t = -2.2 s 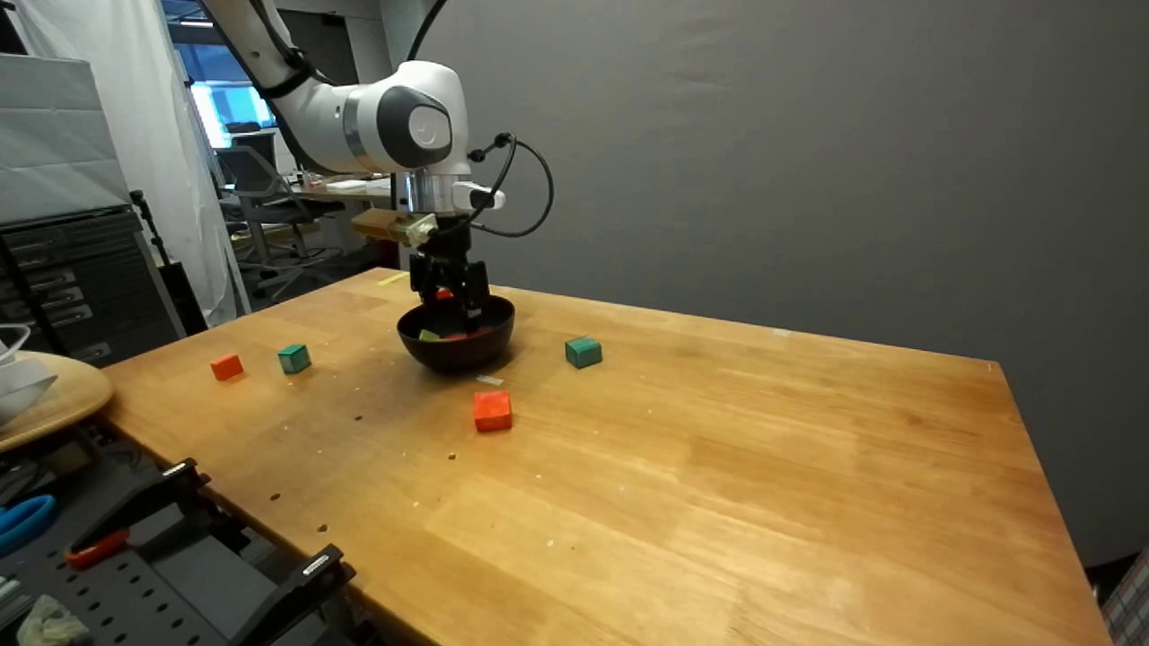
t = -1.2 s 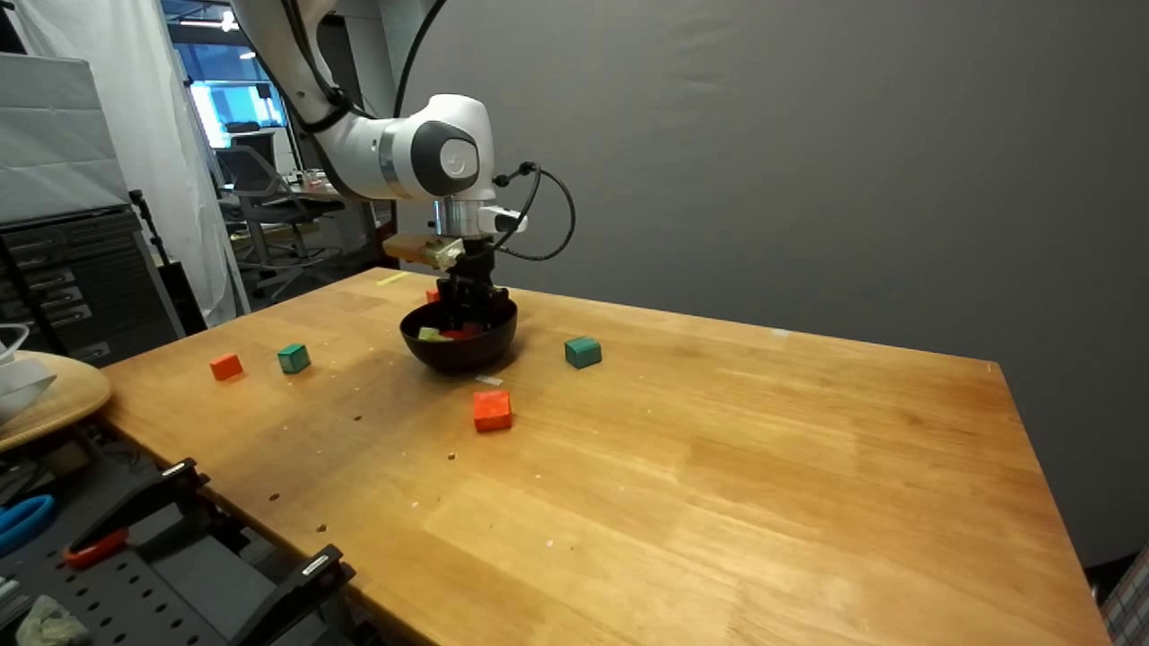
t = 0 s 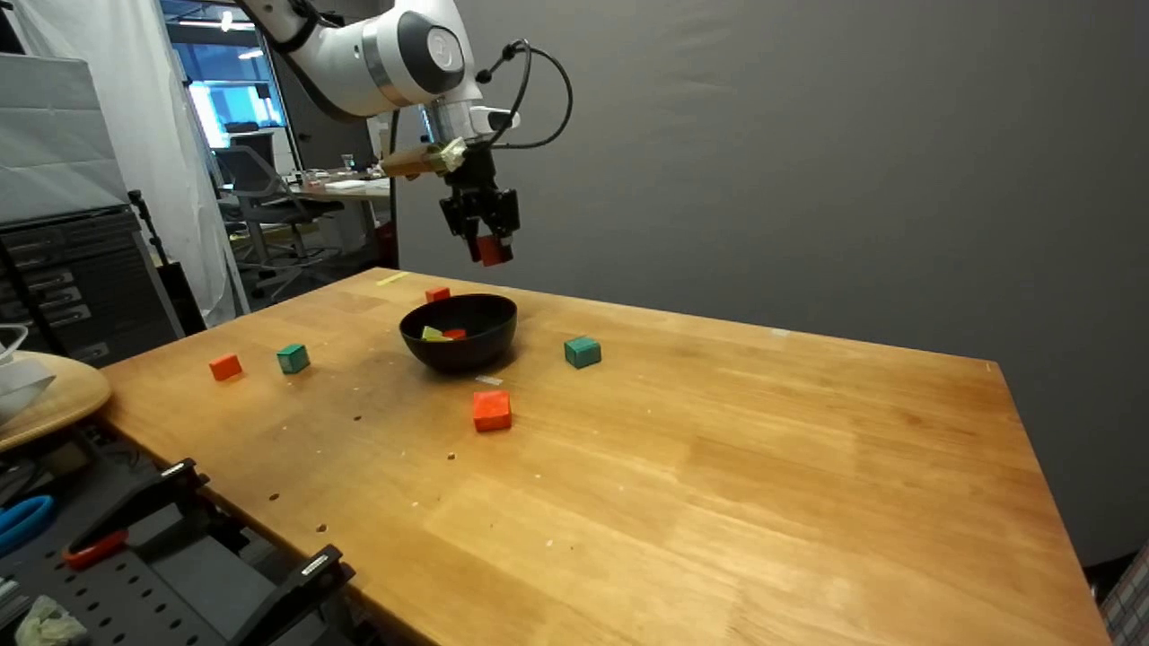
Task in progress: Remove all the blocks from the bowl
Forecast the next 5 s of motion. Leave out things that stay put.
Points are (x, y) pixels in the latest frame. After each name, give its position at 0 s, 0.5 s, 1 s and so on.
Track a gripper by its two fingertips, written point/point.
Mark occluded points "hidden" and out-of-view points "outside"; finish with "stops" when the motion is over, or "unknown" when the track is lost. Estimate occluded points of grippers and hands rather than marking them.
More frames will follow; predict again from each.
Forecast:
red cube: (494, 249) (528, 278) (537, 292) (535, 307) stops
red cylinder block: (454, 337) (454, 337) (454, 337) (454, 337) (454, 337) (454, 337) (458, 336) (468, 331) (480, 325) stops
gripper: (508, 261)/(482, 261) (545, 292)/(521, 291) (550, 296)/(522, 295) (522, 266)/(484, 269) (479, 265)/(438, 264) (477, 299)/(437, 297) (476, 340)/(438, 336) (476, 351)/(456, 348) (470, 336)/(468, 336) (487, 326)/(464, 325) (506, 317)/(468, 320)

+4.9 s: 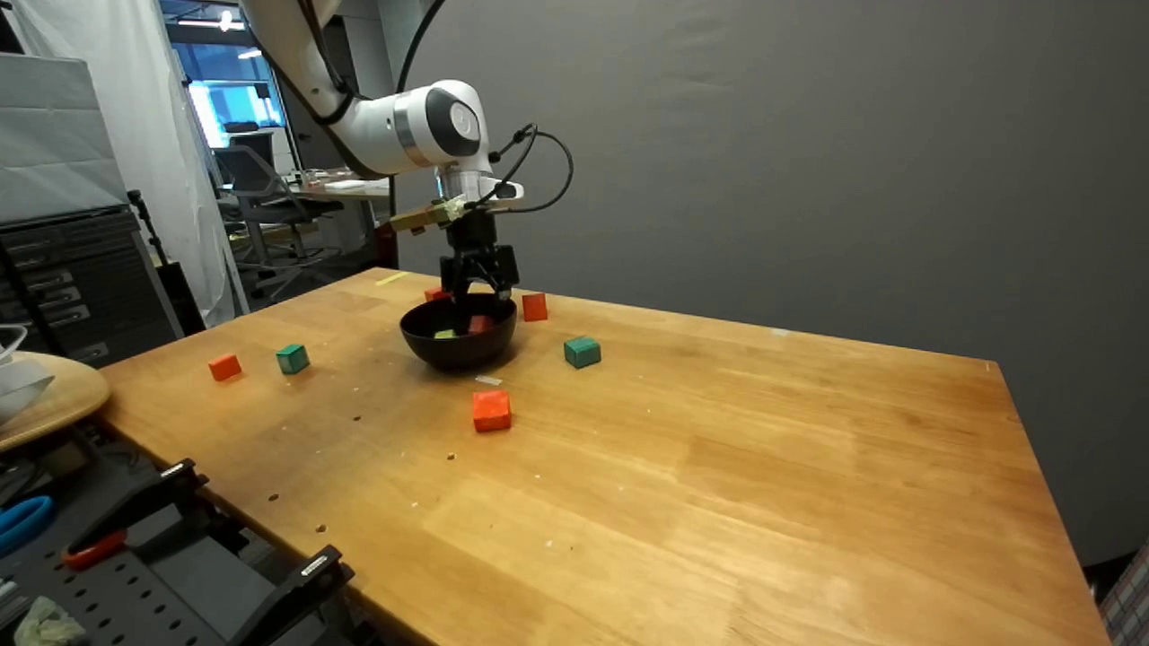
red cylinder block: (479, 327) hidden hidden (444, 302) (364, 316) (299, 369) (281, 393) (263, 417) stops
gripper: (505, 317)/(468, 320) (504, 327)/(473, 330) (498, 331)/(481, 332) (477, 294)/(460, 294) (369, 314)/(359, 309) (288, 394)/(288, 379) (289, 376)/(286, 348) (293, 366)/(281, 342) (340, 372)/(311, 363) (357, 341)/(324, 324) (409, 296)/(367, 279)

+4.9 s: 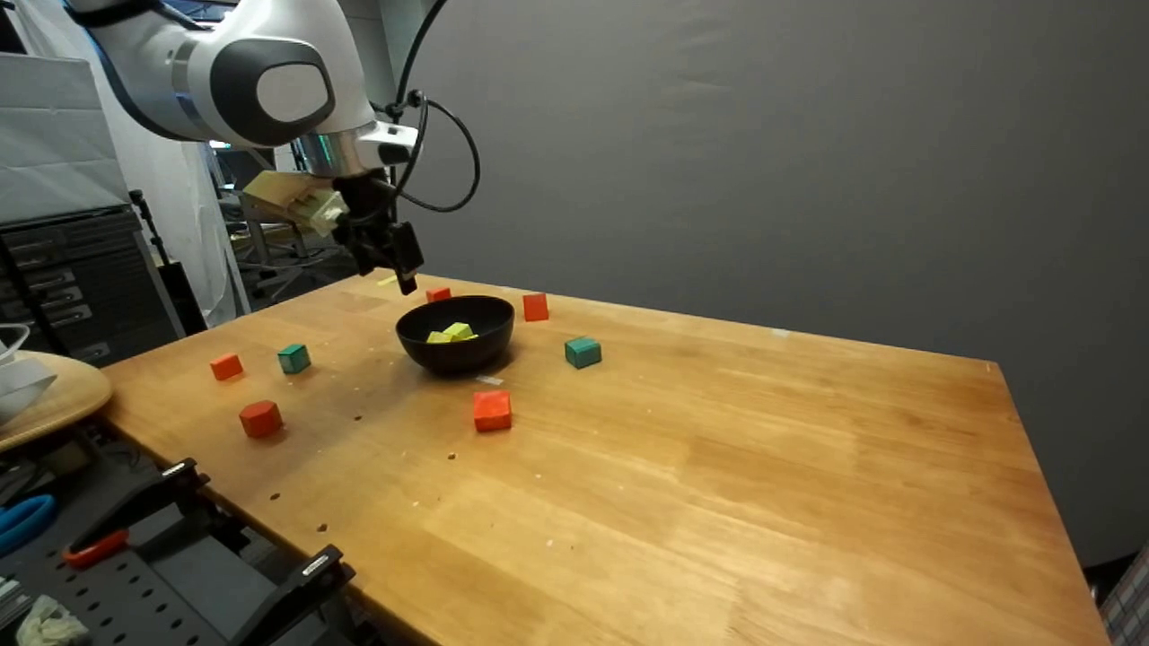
pale yellow block: (458, 332) (458, 332) (458, 332) (457, 332) (456, 332) (455, 332) (430, 332) (385, 333) (339, 334) (321, 334) (321, 334)
gripper: (408, 292)/(366, 275) (412, 308)/(370, 292) (480, 317)/(435, 307) (489, 323)/(444, 317) (494, 338)/(453, 337) (482, 339)/(464, 339) (456, 327)/(439, 324) (377, 262)/(359, 259) (320, 319)/(299, 315) (374, 315)/(330, 309) (417, 291)/(378, 283)

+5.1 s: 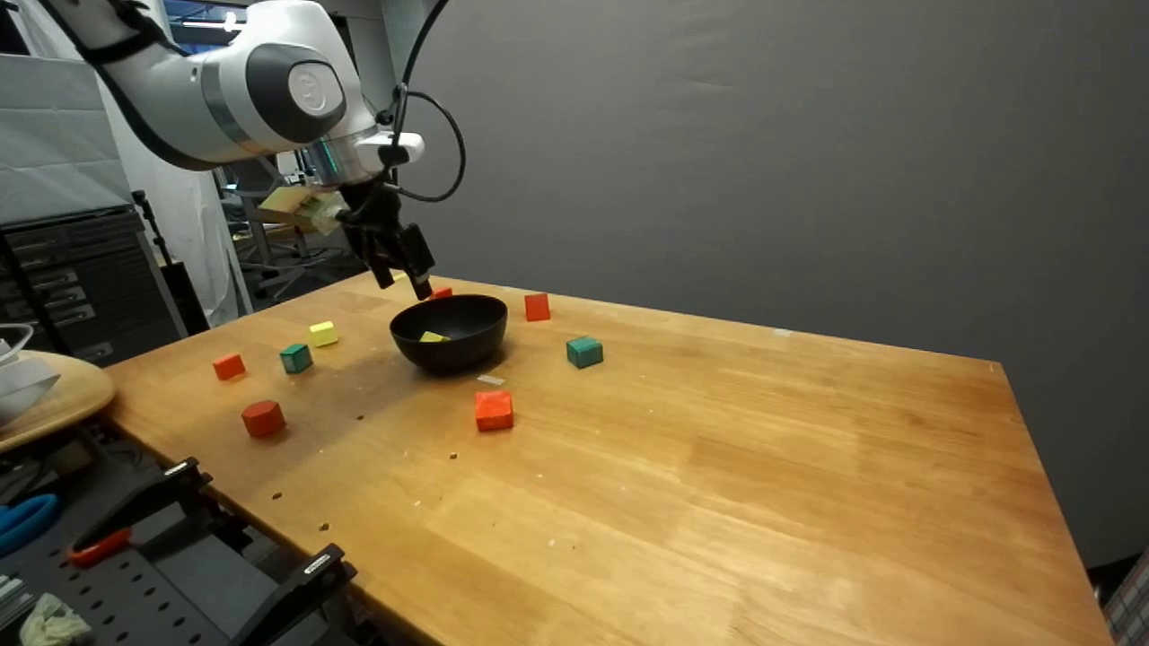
large yellow block: (431, 341) (431, 341) (431, 341) (426, 339) (431, 336) (492, 299) (542, 314) (562, 390) (565, 401) stops
gripper: (423, 296)/(386, 287) (425, 322)/(391, 307) (438, 336)/(400, 323) (447, 351)/(414, 344) (450, 344)/(431, 339) (500, 301)/(482, 296) (553, 313)/(536, 307) (515, 362)/(495, 346) (479, 309)/(456, 289) (400, 300)/(377, 278) (456, 293)/(425, 274)

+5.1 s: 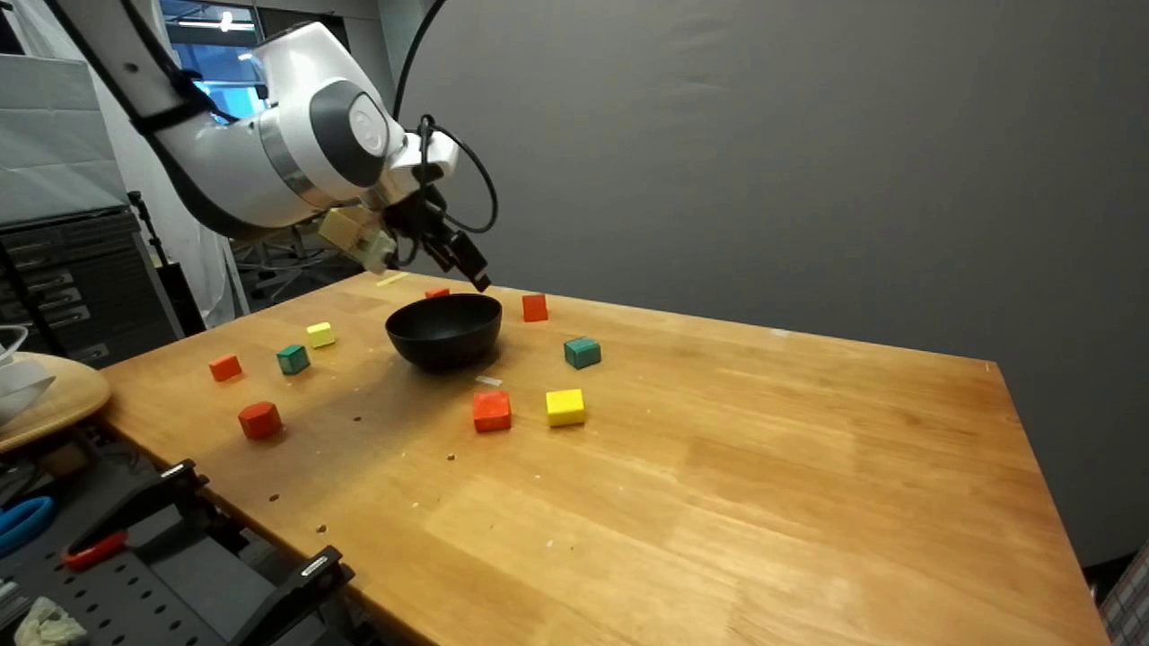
narrow yellow block: hidden hidden hidden hidden hidden hidden (415, 285) (382, 336) (350, 386) (339, 400) (339, 400)
gripper: (484, 287)/(450, 270) (484, 308)/(450, 293) (477, 327)/(446, 310) (477, 344)/(453, 330) (472, 345)/(462, 338) (461, 340)/(450, 334) (411, 293)/(400, 288) (339, 353)/(336, 342) (335, 385)/(339, 367) (342, 370)/(338, 337) (296, 308)/(278, 295)

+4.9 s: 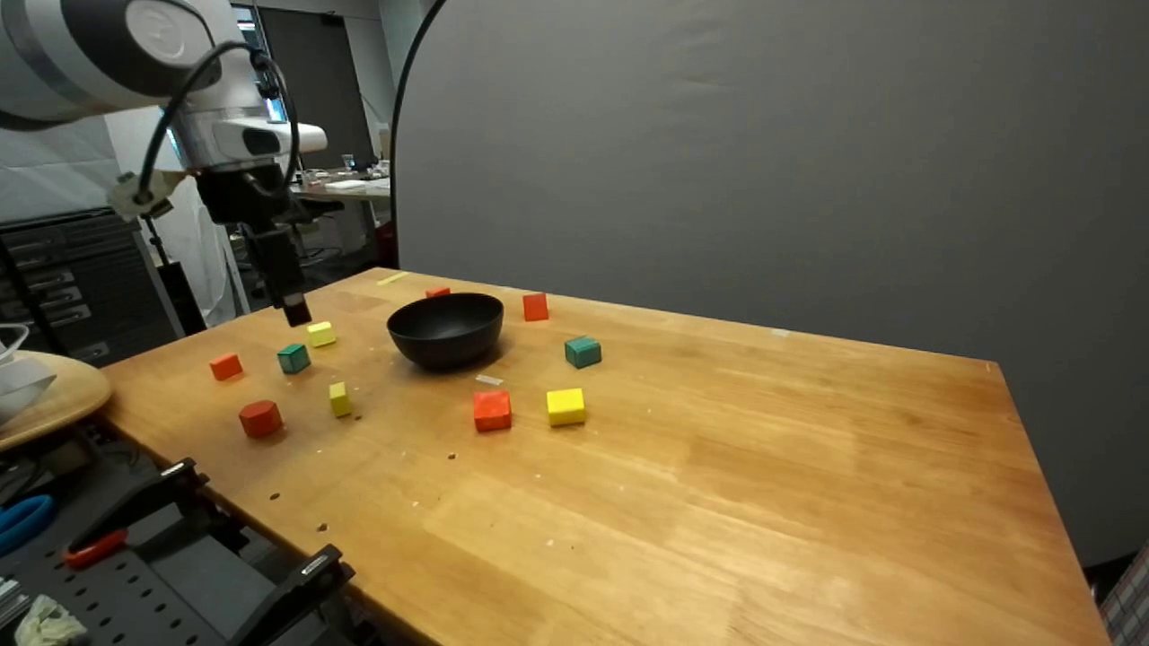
small yellow block: hidden hidden hidden hidden hidden hidden hidden (439, 326) (401, 316) (363, 306) (369, 324)
gripper: (304, 323)/(287, 307) (356, 294)/(321, 299) (370, 303)/(332, 311) (432, 289)/(399, 298) (458, 318)/(423, 325) (473, 346)/(437, 351) (463, 354)/(446, 356) (452, 331)/(440, 332) (389, 245)/(374, 248) (371, 302)/(355, 304) (384, 319)/(357, 322)

